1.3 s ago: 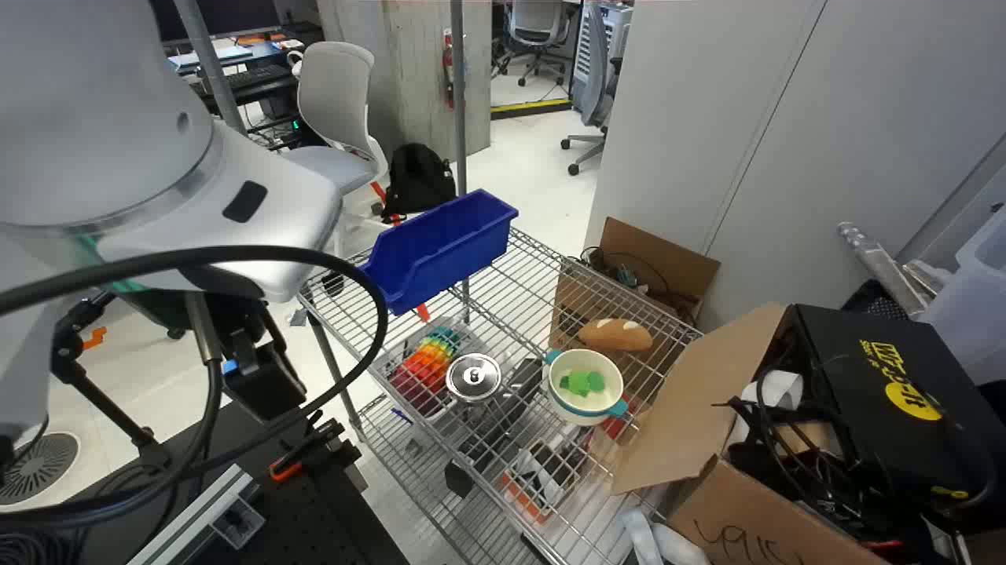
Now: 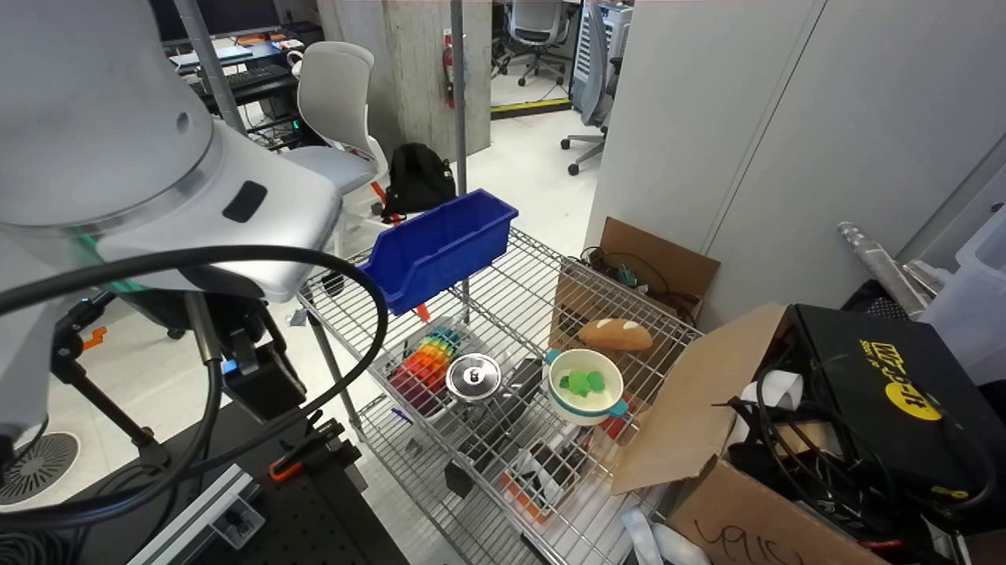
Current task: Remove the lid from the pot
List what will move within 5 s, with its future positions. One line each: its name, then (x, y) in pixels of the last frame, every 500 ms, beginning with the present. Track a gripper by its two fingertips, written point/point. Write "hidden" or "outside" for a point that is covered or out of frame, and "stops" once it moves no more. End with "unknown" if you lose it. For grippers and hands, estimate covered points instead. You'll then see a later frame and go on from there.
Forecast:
round silver pot lid: (473, 375) (473, 375) (473, 375) (473, 375) (473, 375) (473, 375) (474, 376) (475, 377) (476, 377) (478, 350) (481, 309)
gripper: (294, 395)/(259, 314) (317, 372)/(279, 298) (405, 331)/(365, 280) (463, 357)/(428, 318) (484, 372)/(453, 341) (488, 375)/(458, 347) (490, 384)/(462, 357) (484, 387)/(463, 366) (479, 379)/(473, 373) (482, 355)/(476, 350) (486, 307)/(480, 302)

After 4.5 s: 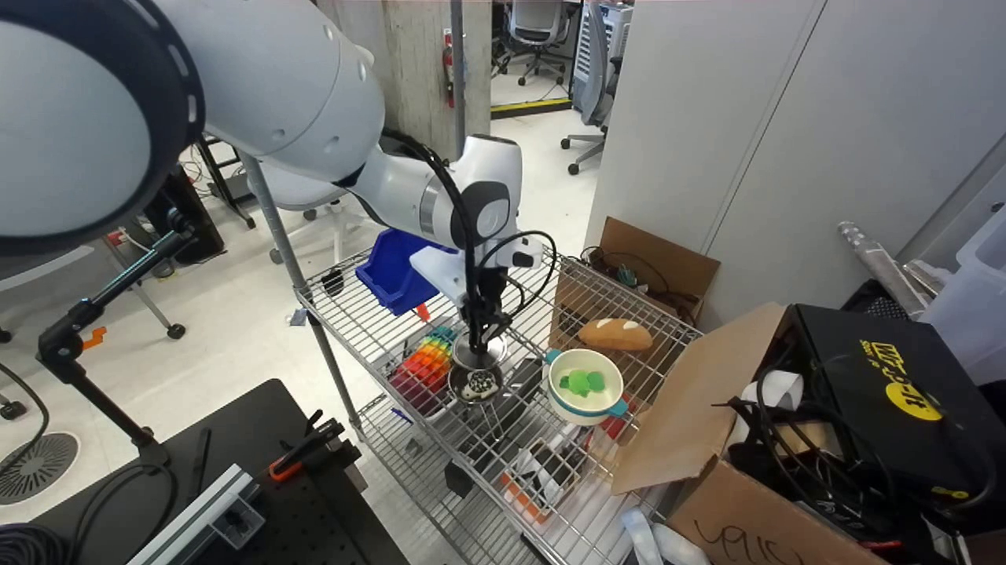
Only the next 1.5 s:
round silver pot lid: (478, 348) (481, 310) (487, 317) (487, 319)
gripper: (483, 351)/(477, 345) (487, 307)/(481, 302) (490, 324)/(486, 319) (500, 311)/(486, 297)

